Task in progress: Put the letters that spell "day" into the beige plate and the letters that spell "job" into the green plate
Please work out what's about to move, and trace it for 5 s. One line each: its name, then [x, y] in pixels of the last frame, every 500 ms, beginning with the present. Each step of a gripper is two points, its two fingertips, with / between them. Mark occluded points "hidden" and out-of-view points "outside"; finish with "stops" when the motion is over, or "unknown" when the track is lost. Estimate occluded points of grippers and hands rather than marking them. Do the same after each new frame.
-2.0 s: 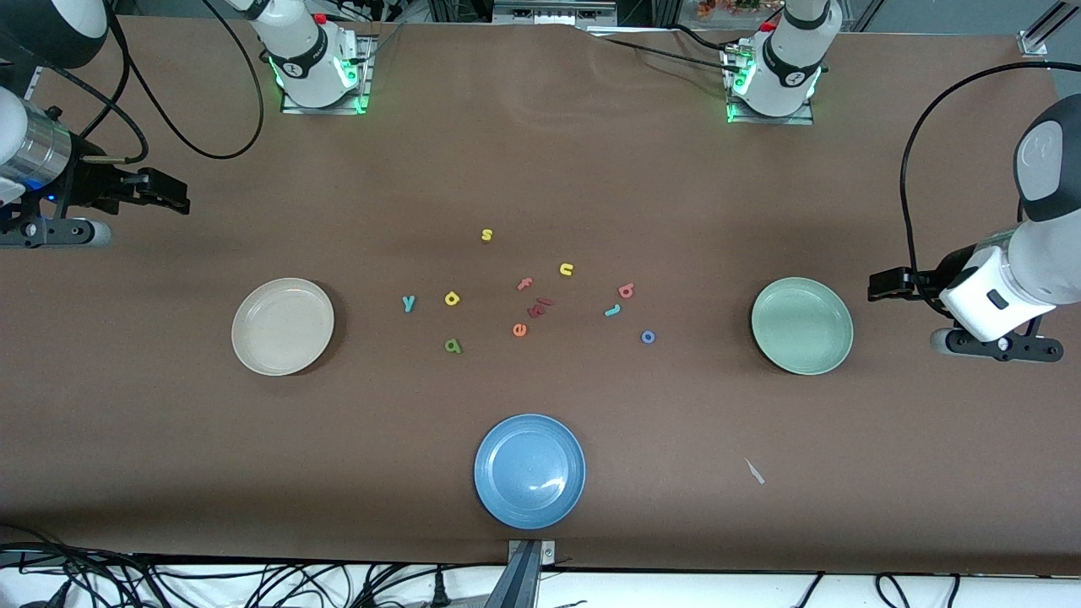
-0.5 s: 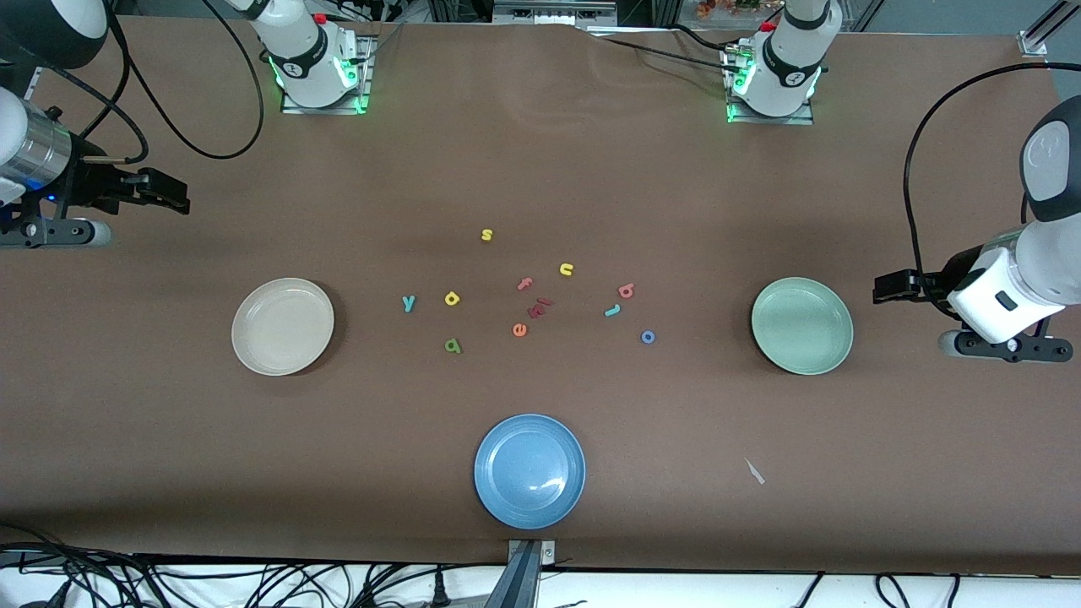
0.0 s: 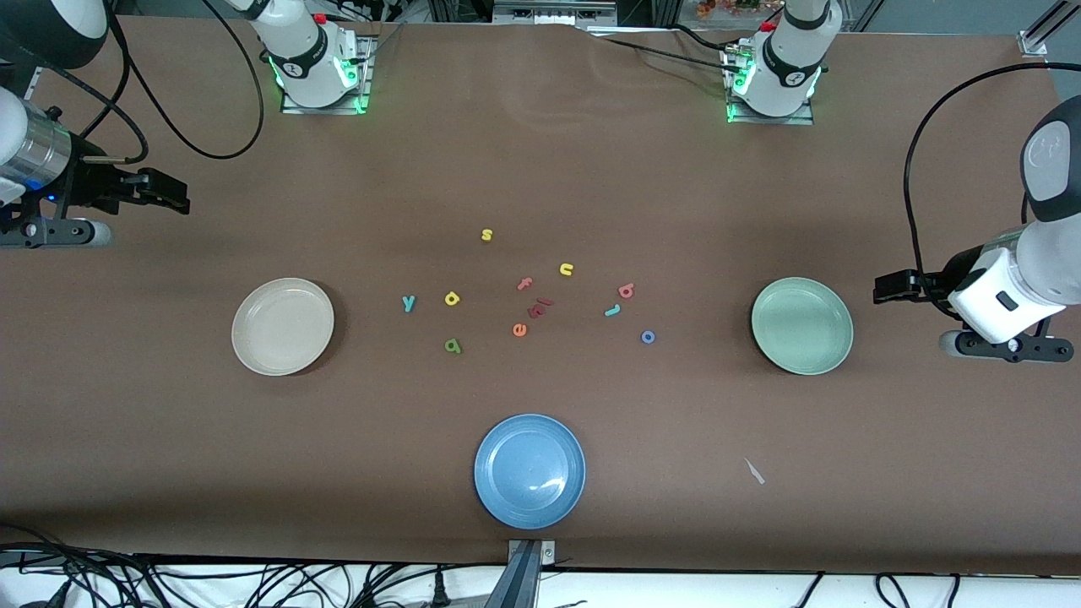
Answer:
robot's right gripper: [121, 209]/[185, 209] [121, 209]/[185, 209] [121, 209]/[185, 209] [121, 209]/[185, 209] [121, 209]/[185, 209] [121, 209]/[185, 209] [121, 209]/[185, 209] [121, 209]/[185, 209] [121, 208]/[185, 208] [127, 209]/[190, 209] [150, 211]/[212, 208]

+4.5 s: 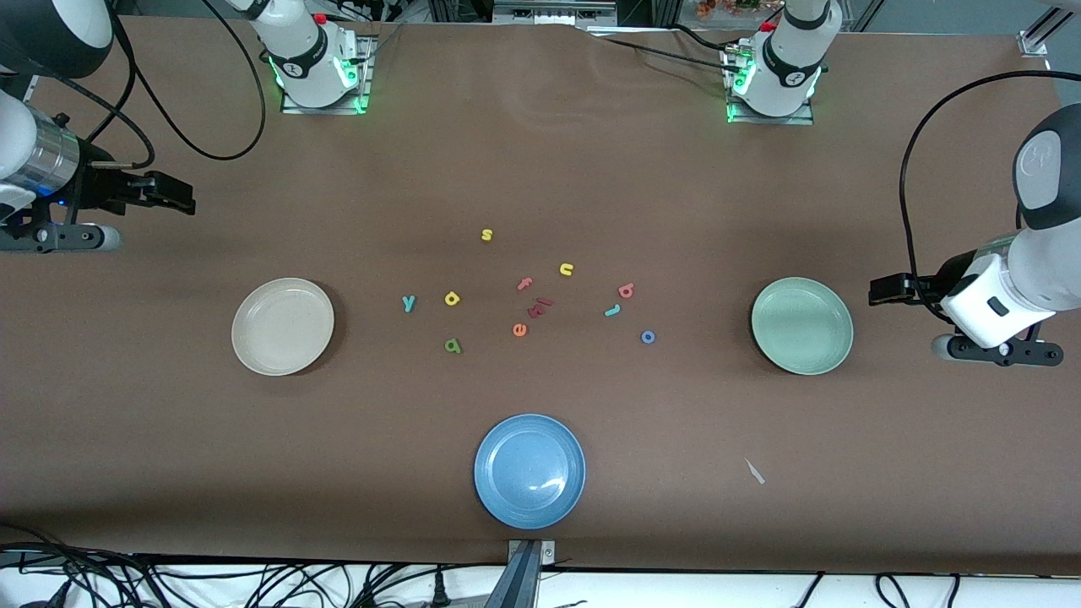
robot's left gripper: [872, 298]/[933, 303] [866, 299]/[926, 302] [791, 312]/[847, 303] [717, 352]/[760, 324] [656, 367]/[683, 337] [641, 356]/[665, 331] [634, 349]/[653, 328] [639, 344]/[650, 331] [644, 337]/[652, 329] [725, 324]/[737, 318] [806, 318]/[818, 315]
robot's right gripper: [128, 209]/[191, 209] [151, 211]/[213, 208] [196, 210]/[258, 207] [278, 247]/[336, 245] [343, 277]/[392, 280] [370, 292]/[415, 296] [385, 305]/[428, 308] [392, 303]/[423, 305] [393, 304]/[417, 306] stops

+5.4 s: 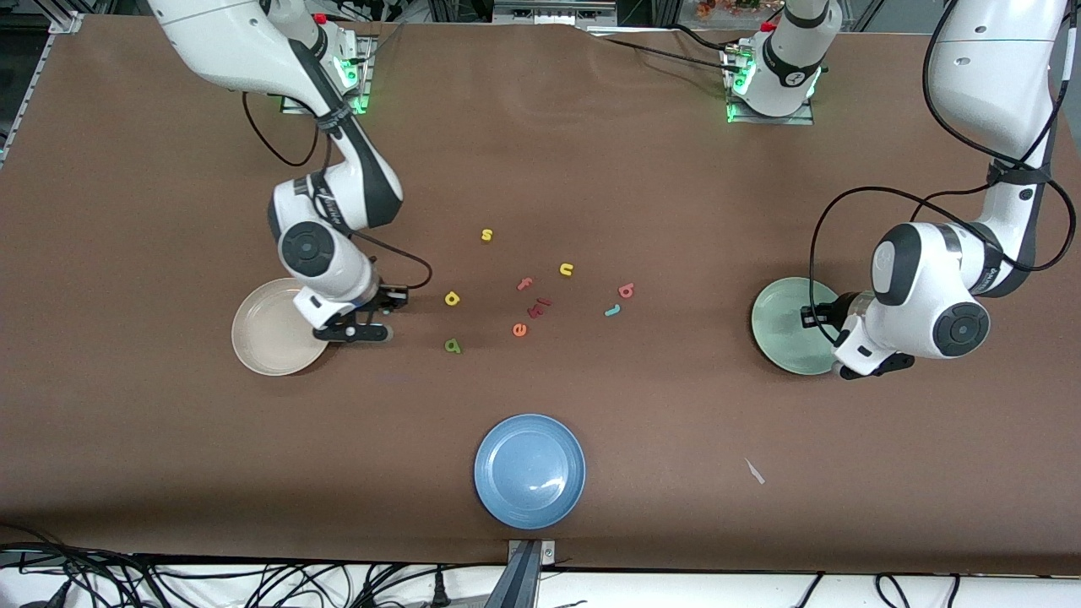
robot's left gripper: [805, 311]/[819, 308] [785, 323]/[828, 314] [695, 316]/[740, 305] [622, 302]/[665, 292] [614, 291]/[654, 280] [607, 297]/[643, 286] [612, 298]/[645, 288] [615, 296]/[641, 288] [613, 294]/[636, 287] stops
robot's right gripper: [378, 307]/[390, 308] [313, 310]/[326, 309] [291, 314]/[309, 310] [307, 313]/[352, 308] [369, 301]/[414, 300] [399, 300]/[443, 298] [417, 298]/[460, 296] [424, 299]/[465, 297] [431, 300]/[462, 299] [436, 300]/[463, 299] [441, 299]/[462, 299]

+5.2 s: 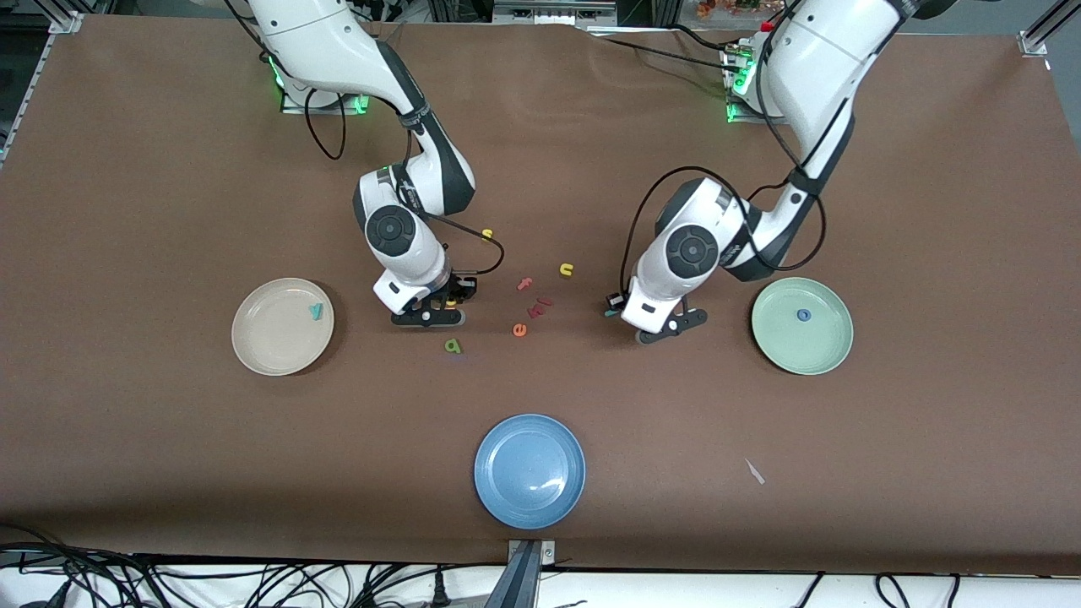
yellow letter d: [451, 299] [451, 299] [451, 305] [431, 310] [397, 312] [348, 311] [321, 313] [304, 314] hidden hidden [304, 314]
robot's left gripper: [623, 303]/[637, 298] [707, 315]/[723, 309] [810, 324]/[827, 320] [795, 332]/[810, 328] [779, 332]/[803, 325] [736, 340]/[778, 322] [656, 338]/[687, 304] [624, 338]/[634, 295] [612, 333]/[611, 293] [621, 337]/[615, 301] [611, 336]/[606, 301]
robot's right gripper: [443, 300]/[460, 299] [447, 300]/[461, 300] [446, 304]/[461, 304] [422, 310]/[437, 309] [396, 311]/[411, 310] [333, 309]/[348, 307] [287, 312]/[308, 308] [273, 318]/[319, 307] [315, 322]/[360, 313] [361, 322]/[407, 310] [396, 331]/[439, 317]

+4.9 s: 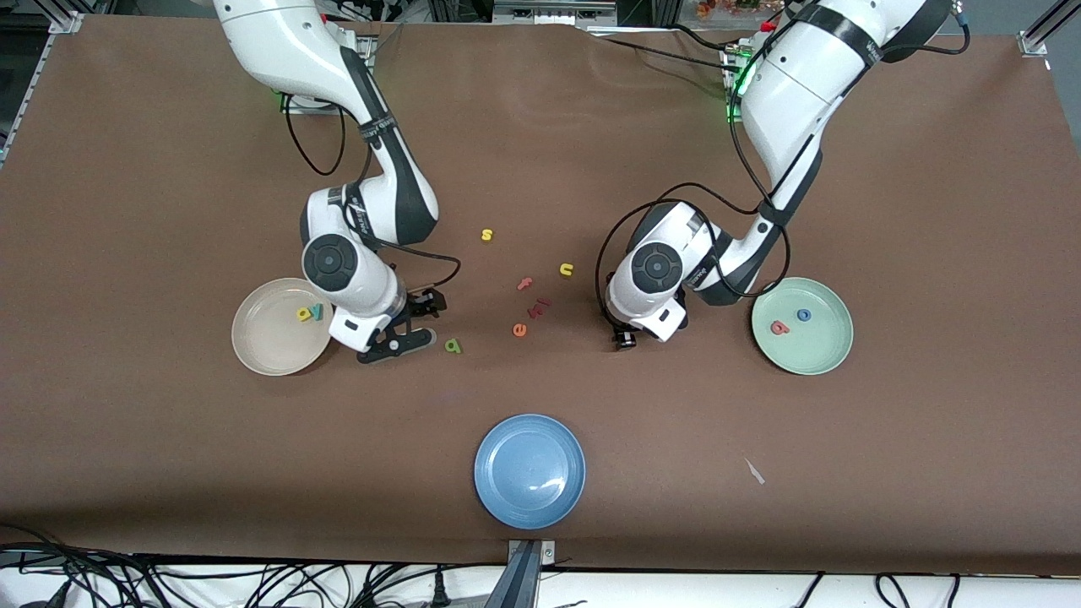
robot's left gripper: [613, 338]/[608, 302] [607, 331]/[604, 305] [608, 327]/[605, 312] [612, 322]/[612, 318] [663, 338]/[663, 334] [768, 324]/[770, 321] [803, 308]/[806, 306] [795, 319]/[823, 302] [821, 342]/[868, 324] [884, 348]/[945, 349] [906, 315]/[976, 325]
robot's right gripper: [391, 328]/[434, 314] [410, 345]/[452, 327] [425, 350]/[465, 329] [431, 349]/[462, 332] [437, 351]/[463, 335] [440, 350]/[460, 339] [445, 348]/[456, 342] [445, 348]/[456, 342] [439, 345]/[451, 339] [383, 333]/[395, 328] [329, 320]/[342, 316]

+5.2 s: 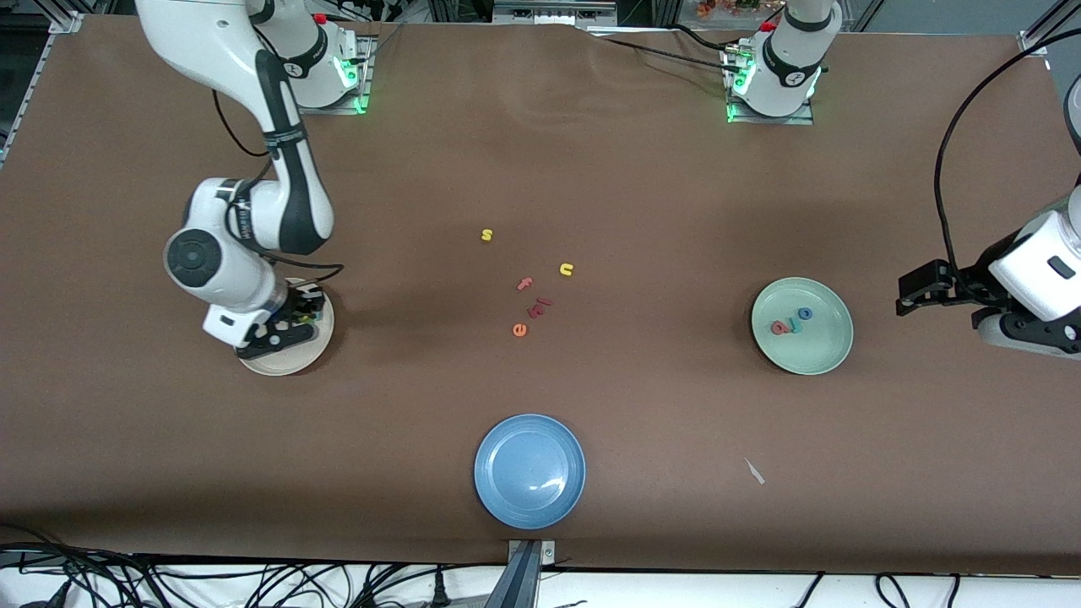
robot's left gripper: [900, 308]/[970, 320] [892, 298]/[963, 312] [868, 284]/[940, 301] [849, 268]/[924, 287] [846, 263]/[920, 281] [845, 263]/[919, 281] [845, 262]/[919, 281] [845, 262]/[919, 281] [844, 262]/[918, 281] [845, 263]/[919, 281] [865, 269]/[939, 285]
robot's right gripper: [297, 319]/[310, 315] [263, 323]/[295, 314] [290, 307]/[339, 300] [297, 282]/[349, 277] [255, 254]/[313, 248] [166, 212]/[229, 209] [116, 193]/[182, 192] [103, 197]/[170, 197] [107, 211]/[174, 210] stops

